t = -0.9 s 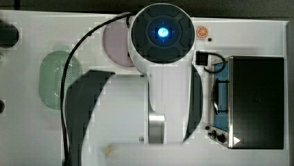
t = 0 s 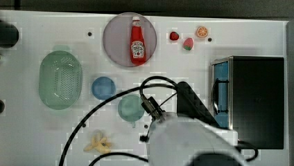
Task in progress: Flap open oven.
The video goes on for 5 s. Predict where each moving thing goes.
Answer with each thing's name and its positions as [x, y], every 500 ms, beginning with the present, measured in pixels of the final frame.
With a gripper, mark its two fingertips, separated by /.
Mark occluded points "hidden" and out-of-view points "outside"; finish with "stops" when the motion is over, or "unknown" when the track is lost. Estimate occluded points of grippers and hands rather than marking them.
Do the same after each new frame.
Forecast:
blue oven door with black handle: [221, 95] [221, 95] [221, 95] [221, 95] [221, 95] [221, 95] [221, 95] [221, 95] [213, 95] [202, 95] [197, 95]
gripper: [169, 129]/[156, 112] [170, 123]/[164, 114] [195, 111]/[188, 104] [223, 99]/[215, 96] [228, 104]/[220, 103] [228, 103]/[220, 102] [228, 99]/[221, 98] [223, 98]/[216, 98] [208, 95]/[201, 95] [193, 94]/[187, 94] [181, 99]/[176, 99]

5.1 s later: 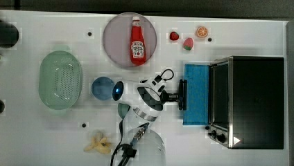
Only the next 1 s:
gripper: [180, 99]/[174, 100] [178, 100]/[173, 100] [173, 88]/[167, 84]

